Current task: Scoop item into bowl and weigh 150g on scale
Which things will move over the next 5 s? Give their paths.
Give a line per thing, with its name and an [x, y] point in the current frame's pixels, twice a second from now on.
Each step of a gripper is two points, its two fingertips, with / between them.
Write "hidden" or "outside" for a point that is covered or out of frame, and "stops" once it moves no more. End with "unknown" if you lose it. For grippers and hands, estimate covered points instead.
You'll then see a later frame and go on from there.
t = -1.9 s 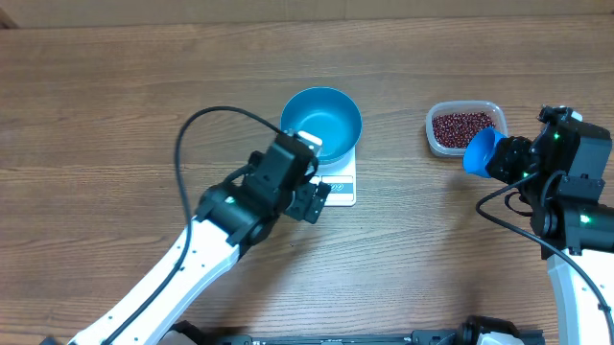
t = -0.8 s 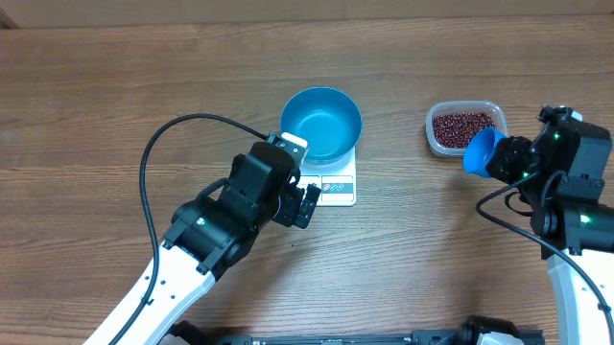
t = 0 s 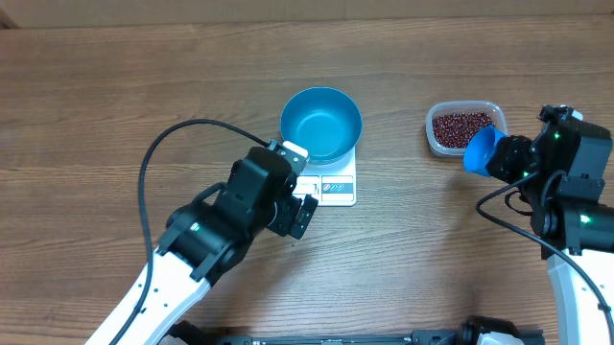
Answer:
blue measuring scoop: [484, 151] [486, 146] [490, 139] [499, 103] hidden hidden hidden hidden hidden hidden hidden
robot's right gripper: [502, 143]/[502, 143] [504, 138]/[504, 138] [502, 133]/[502, 133] [507, 92]/[507, 92] [479, 102]/[479, 102] [476, 111]/[477, 111] [476, 109]/[476, 109] [470, 114]/[470, 114] [466, 120]/[466, 120] [459, 126]/[459, 126] [460, 128]/[460, 128]

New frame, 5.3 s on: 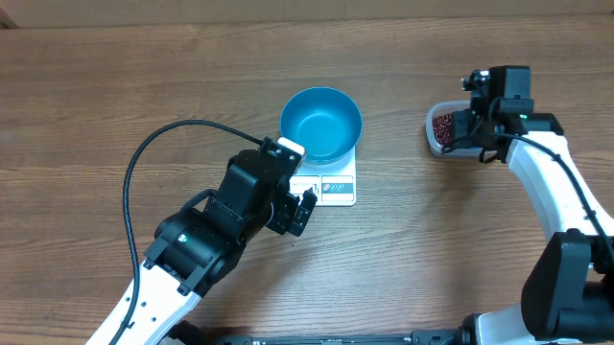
robot's right gripper: [464, 128]/[464, 128] [460, 131]/[460, 131] [456, 132]/[456, 132] [456, 132]/[457, 132] [462, 130]/[462, 130] [466, 133]/[466, 133] [462, 133]/[462, 133] [464, 133]/[464, 133] [468, 134]/[468, 134] [470, 132]/[470, 132] [480, 135]/[480, 135]

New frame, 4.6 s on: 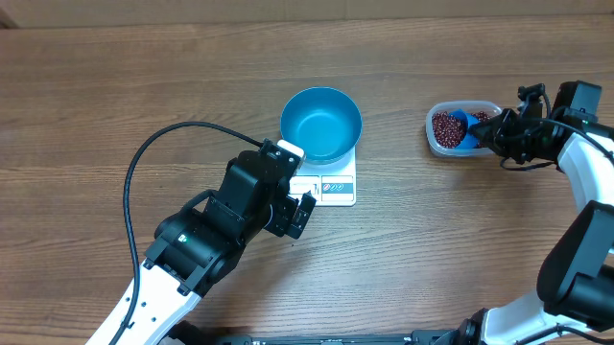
blue measuring scoop: [468, 129] [471, 130] [473, 129] [476, 127] [472, 121] [467, 114] [430, 107] [380, 99] [336, 91] [334, 91] [346, 117]
portion of red beans: [451, 129] [455, 130] [462, 129] [466, 125] [462, 119] [458, 113] [421, 107] [373, 100] [330, 93] [327, 93] [342, 121]
robot's right gripper: [472, 132]/[472, 132] [482, 135]/[482, 135] [488, 135]/[488, 135] [495, 131]/[495, 131] [492, 128]/[492, 128] [491, 120]/[491, 120] [449, 115]/[449, 115] [400, 92]/[400, 92] [357, 88]/[357, 88] stops

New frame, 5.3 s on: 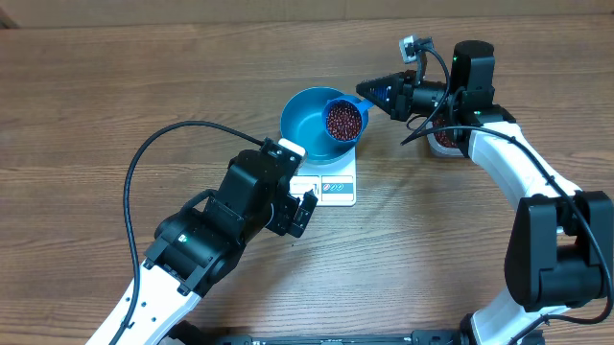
blue measuring scoop: [346, 118] [345, 113] [334, 115] [333, 114] [329, 103] [326, 103] [323, 109] [324, 111] [327, 110] [330, 110] [331, 109]
portion of red beans: [343, 122] [342, 116] [331, 119] [330, 118] [325, 106] [322, 108] [320, 114] [320, 117] [323, 119] [325, 123] [325, 125]
robot's right gripper: [360, 87]/[360, 87] [359, 82]/[359, 82] [347, 84]/[347, 84] [346, 82]/[346, 82] [345, 67]/[345, 67] [338, 70]/[338, 70] [329, 79]/[329, 79] stops

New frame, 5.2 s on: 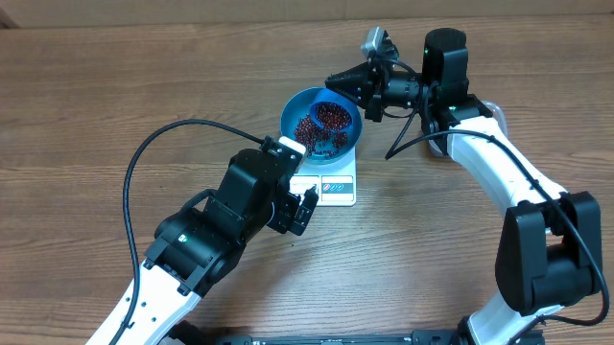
blue measuring scoop: [332, 108] [328, 104] [325, 101] [321, 97] [320, 93] [320, 85] [347, 68] [413, 64] [457, 85] [471, 113] [473, 125]
robot's right gripper: [329, 81]/[329, 81] [321, 83]/[321, 83] [317, 86]/[317, 86] [316, 89]/[316, 89] [316, 88]/[316, 88] [315, 87]/[315, 87] [348, 43]/[348, 43] [436, 24]/[436, 24] [475, 47]/[475, 47] [481, 80]/[481, 80] [479, 96]/[481, 96]

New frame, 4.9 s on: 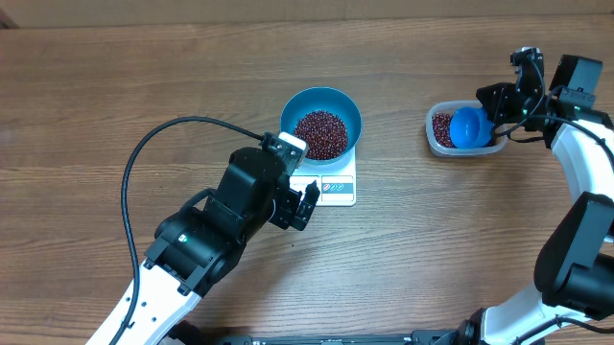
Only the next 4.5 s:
robot's right gripper: [480, 93]/[482, 93] [474, 106]/[481, 106] [490, 99]/[506, 99] [495, 102]/[504, 103] [495, 101]/[505, 101] [502, 106]/[534, 111] [544, 112]/[571, 134] [539, 108]/[548, 122] [581, 65]/[576, 69] [581, 63]/[565, 83]

